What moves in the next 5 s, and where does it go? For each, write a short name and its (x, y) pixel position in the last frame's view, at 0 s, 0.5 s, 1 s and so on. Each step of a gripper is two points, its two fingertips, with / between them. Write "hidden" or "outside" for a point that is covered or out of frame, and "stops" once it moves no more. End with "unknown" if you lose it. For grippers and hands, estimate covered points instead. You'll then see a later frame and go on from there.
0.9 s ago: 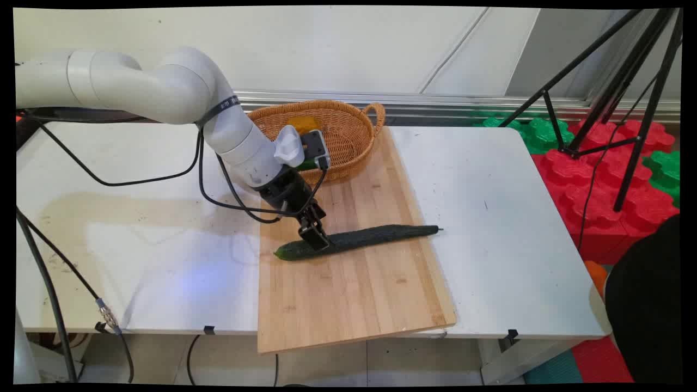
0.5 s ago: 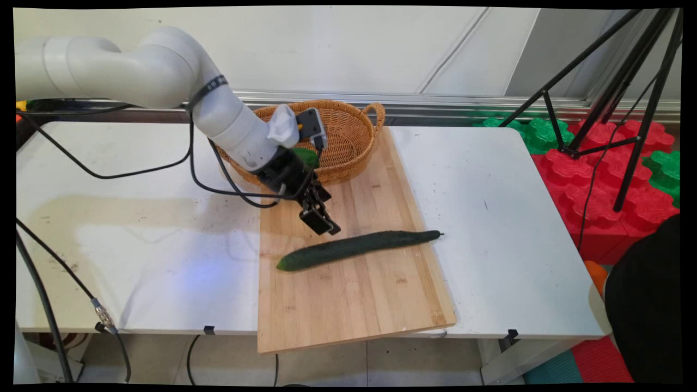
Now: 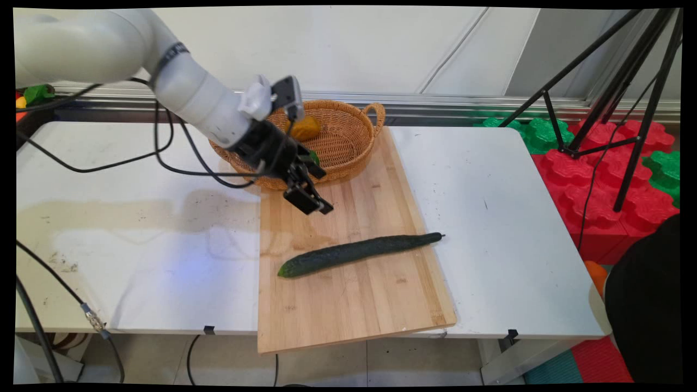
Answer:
black two-finger gripper: (329, 210)/(322, 174) (313, 193)/(308, 155) (300, 178)/(297, 140) (284, 154)/(277, 118) (270, 133)/(260, 99) (269, 127)/(259, 93) (279, 132)/(271, 99) (292, 139)/(285, 107) (305, 146)/(300, 115) (308, 147)/(303, 119) (311, 144)/(305, 121)

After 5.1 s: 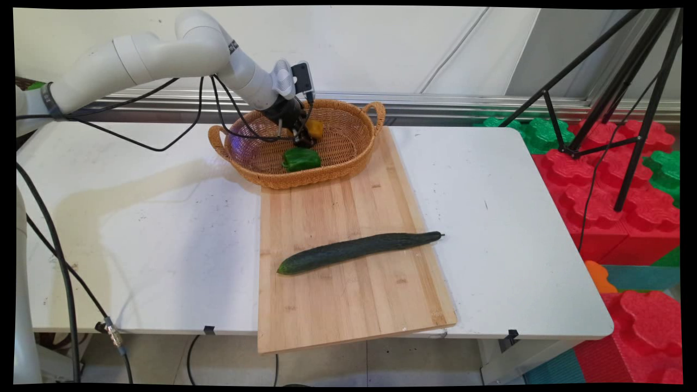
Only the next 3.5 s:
yellow bell pepper: (307, 130) (305, 122) (298, 109) (294, 111) (292, 124) (294, 150) (301, 183) (304, 197)
black two-finger gripper: (311, 144)/(305, 121) (310, 138)/(303, 114) (303, 126)/(297, 101) (300, 128)/(293, 103) (298, 142)/(292, 114) (300, 168)/(294, 138) (304, 201)/(301, 171) (307, 215)/(304, 186)

